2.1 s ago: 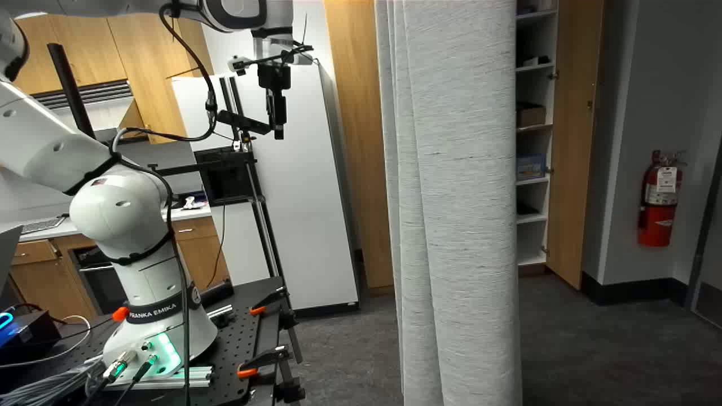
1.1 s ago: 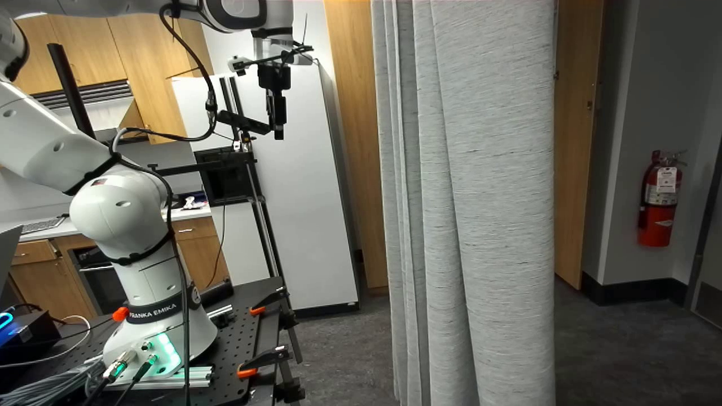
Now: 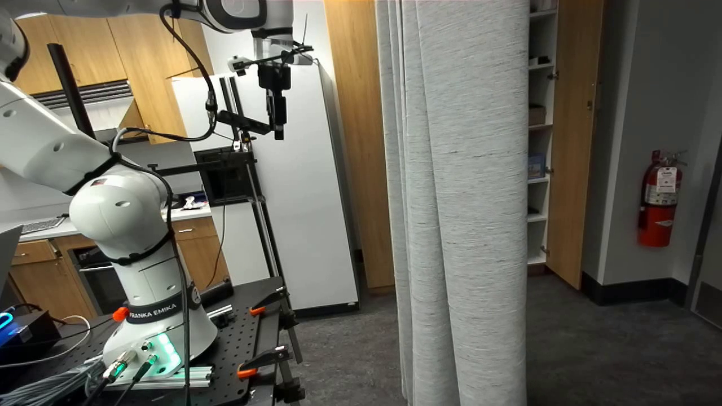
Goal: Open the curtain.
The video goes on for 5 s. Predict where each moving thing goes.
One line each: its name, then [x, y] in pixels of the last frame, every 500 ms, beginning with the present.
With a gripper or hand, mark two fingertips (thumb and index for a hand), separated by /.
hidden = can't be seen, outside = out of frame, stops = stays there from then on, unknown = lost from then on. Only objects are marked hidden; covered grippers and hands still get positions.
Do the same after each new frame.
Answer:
gripper: [280, 140]/[275, 131] [285, 130]/[281, 125] [280, 104]/[282, 104] [275, 98]/[279, 99] [277, 98]/[281, 99] [295, 70]/[302, 69] [325, 29]/[333, 32] outside outside outside outside

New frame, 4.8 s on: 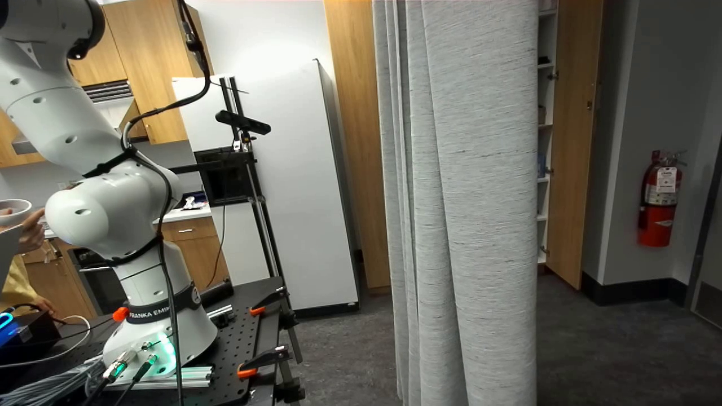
grey fabric curtain: [461, 198] [461, 197] [461, 197] [468, 198] [476, 198] [484, 198] [478, 197] [472, 195] [460, 197] [454, 200] [450, 200]
white VR controller: [14, 218] [17, 213] [20, 214] [20, 215] [20, 216] [20, 216] [24, 213] [28, 210] hidden hidden hidden
hand on the left: [11, 210]/[44, 210] [14, 206]/[48, 200] [18, 206]/[50, 199] [17, 208]/[45, 199] [17, 210]/[41, 200] [16, 212]/[37, 201] [22, 211]/[44, 200] [27, 210]/[51, 198] outside outside outside

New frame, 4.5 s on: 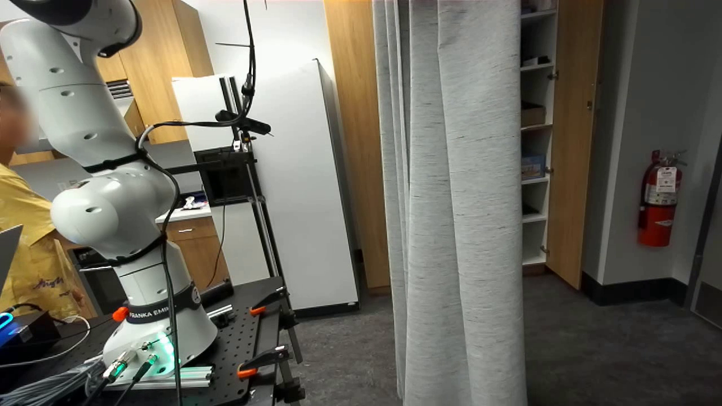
grey fabric curtain: [455, 200] [451, 200] [447, 200] [444, 200] [446, 199] [445, 199] [438, 202] [424, 207] [415, 210] stops
gripper: outside outside outside outside outside outside [425, 3]/[425, 3] [412, 8]/[412, 8] [400, 12]/[400, 12] stops

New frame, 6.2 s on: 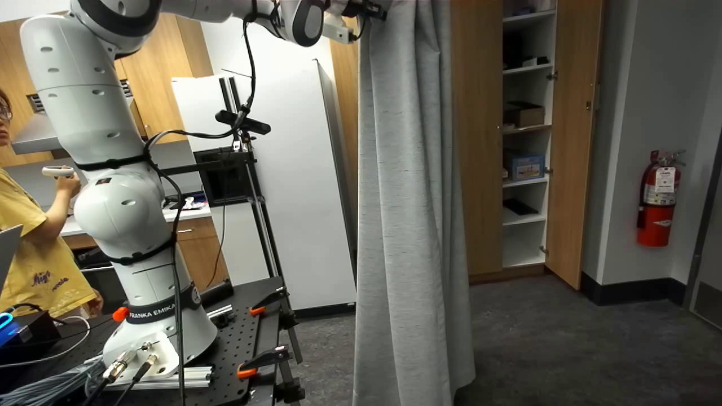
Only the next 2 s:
white VR controller: [61, 178] [67, 183] [74, 189] [61, 219] [36, 265]
hand on the left: [59, 176]/[77, 174] [65, 182]/[81, 179] [72, 187]/[86, 184] [57, 216]/[70, 217] [27, 259]/[40, 267]

